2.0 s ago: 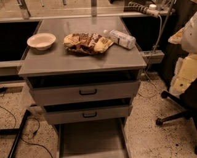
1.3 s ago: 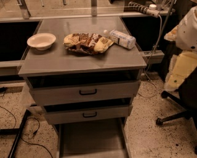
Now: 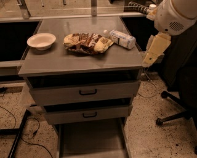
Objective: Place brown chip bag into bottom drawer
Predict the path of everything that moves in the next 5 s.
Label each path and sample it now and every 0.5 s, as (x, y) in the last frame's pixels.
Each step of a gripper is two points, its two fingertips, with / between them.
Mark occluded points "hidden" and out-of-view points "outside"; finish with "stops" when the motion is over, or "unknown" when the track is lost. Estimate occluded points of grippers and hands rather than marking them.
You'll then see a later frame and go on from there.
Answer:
robot gripper: (145, 65)/(147, 17) (128, 67)/(128, 23) (114, 67)/(115, 28) (112, 66)/(113, 27) (106, 63)/(107, 27) (101, 60)/(103, 27) (97, 58)/(99, 27) (90, 59)/(95, 31) (87, 58)/(93, 32) (84, 55)/(90, 35) (85, 49)/(87, 39)

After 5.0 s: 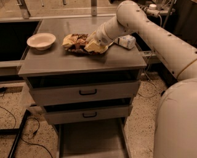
brown chip bag: (87, 44) (86, 44) (85, 44) (84, 44) (87, 42) (92, 40) (102, 43) (108, 57) (107, 70) (104, 84) (98, 102)
robot gripper: (85, 49)/(87, 39) (86, 47)/(87, 40) (86, 46)/(87, 41) (86, 46)/(87, 41) (89, 42)/(89, 37) (95, 39)/(96, 35) (105, 42)/(106, 37) (112, 56)/(112, 51) (112, 71)/(113, 65) (109, 85)/(110, 79) (104, 103)/(104, 96)

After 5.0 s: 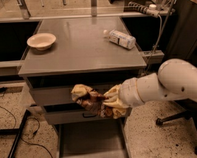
brown chip bag: (98, 102) (98, 115) (99, 123) (101, 124) (100, 125) (100, 128) (100, 131) (101, 131) (101, 133) (102, 137) (103, 139)
robot gripper: (104, 103)/(104, 96) (103, 116)/(103, 110) (106, 124)/(105, 118) (107, 126)/(107, 120) (106, 127)/(105, 122) (105, 130)/(105, 125) (105, 133)/(105, 127) (105, 134)/(105, 129) (105, 137)/(105, 131) (107, 140)/(107, 135) (109, 143)/(109, 139)

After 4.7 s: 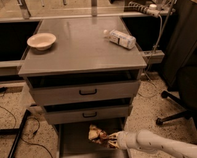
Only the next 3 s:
brown chip bag: (103, 138) (104, 140) (102, 142) (100, 144) (99, 145) (99, 146) (98, 150)
robot gripper: (108, 142)/(108, 137) (109, 144)/(109, 139) (108, 147)/(108, 142) (105, 149)/(105, 144) (103, 150)/(104, 145) (103, 152)/(104, 144) (102, 157)/(104, 142)

